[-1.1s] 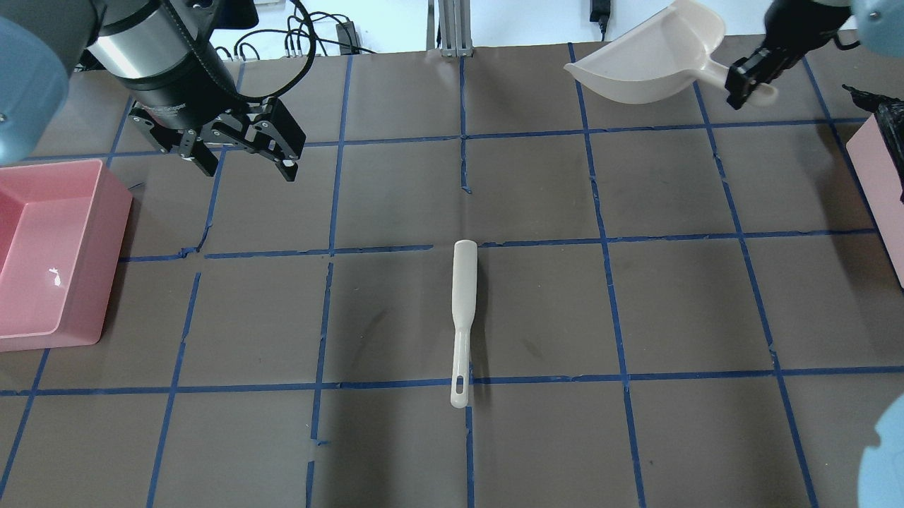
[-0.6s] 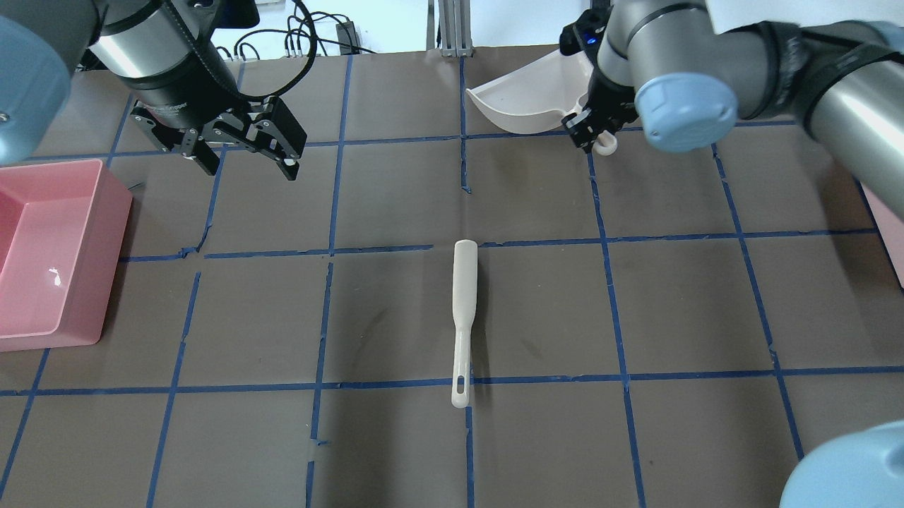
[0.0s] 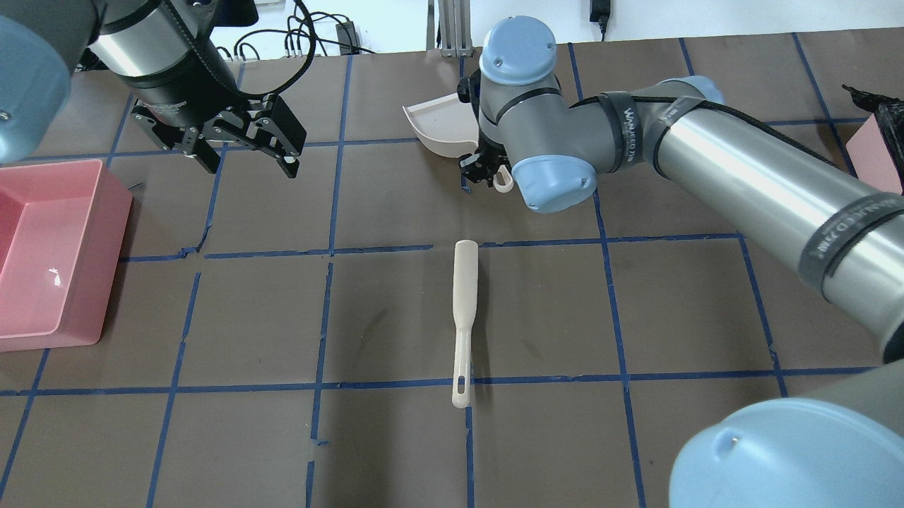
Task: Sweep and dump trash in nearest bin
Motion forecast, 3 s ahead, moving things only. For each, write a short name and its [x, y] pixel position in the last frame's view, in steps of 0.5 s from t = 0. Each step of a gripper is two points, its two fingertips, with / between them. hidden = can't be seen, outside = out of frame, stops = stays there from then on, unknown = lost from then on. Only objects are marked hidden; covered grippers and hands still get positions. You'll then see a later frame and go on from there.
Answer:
white dustpan: [455, 131] [449, 142] [454, 147] stops
robot's right gripper: [490, 184]/[507, 179] [460, 196]/[478, 194] [458, 203]/[476, 202] [451, 195]/[485, 191] [480, 152]/[536, 146] [587, 133]/[656, 126] [626, 159]/[700, 153]

